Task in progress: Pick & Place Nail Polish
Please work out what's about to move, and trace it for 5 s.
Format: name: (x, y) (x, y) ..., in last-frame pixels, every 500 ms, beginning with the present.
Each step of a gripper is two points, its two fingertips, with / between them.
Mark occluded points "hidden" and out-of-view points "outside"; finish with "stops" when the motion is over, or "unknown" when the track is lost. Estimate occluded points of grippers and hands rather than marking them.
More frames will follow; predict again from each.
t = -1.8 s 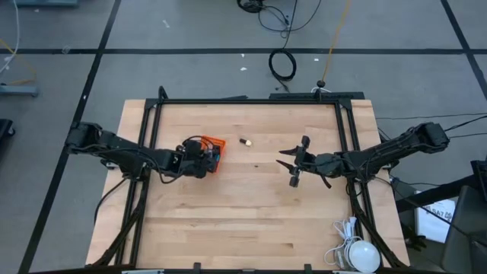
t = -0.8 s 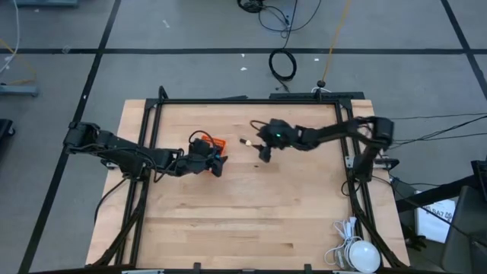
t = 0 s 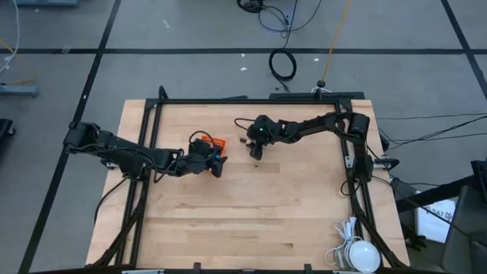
cream nail polish bottle with black cap: (246, 142) hidden (237, 160) (237, 160) hidden hidden hidden hidden hidden (214, 158) (214, 158)
robot's left gripper: (217, 149)/(227, 157) (218, 150)/(228, 156) (223, 152)/(232, 157) (230, 154)/(237, 161) (245, 154)/(251, 161) (248, 160)/(249, 161) (227, 152)/(229, 154) (211, 148)/(213, 149) (211, 147)/(217, 151) (205, 144)/(212, 151) (183, 150)/(189, 157)
robot's right gripper: (248, 146)/(250, 140) (248, 148)/(249, 143) (239, 160)/(239, 154) (237, 163)/(237, 157) (237, 162)/(237, 157) (240, 163)/(240, 158) (255, 168)/(257, 153) (270, 159)/(274, 146) (272, 159)/(276, 145) (276, 154)/(282, 141) (291, 163)/(293, 150)

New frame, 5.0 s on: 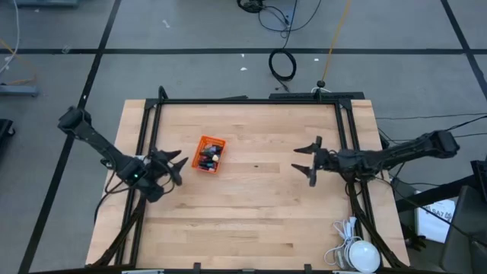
robot's left gripper: (183, 150)/(189, 157) (183, 154)/(187, 162) (183, 159)/(185, 168) (184, 166)/(183, 176) (185, 171)/(184, 181) stops
robot's right gripper: (291, 163)/(293, 150) (300, 160)/(302, 148) (304, 171)/(302, 157) (311, 175)/(307, 161) (310, 170)/(309, 156) (306, 167)/(306, 154) stops

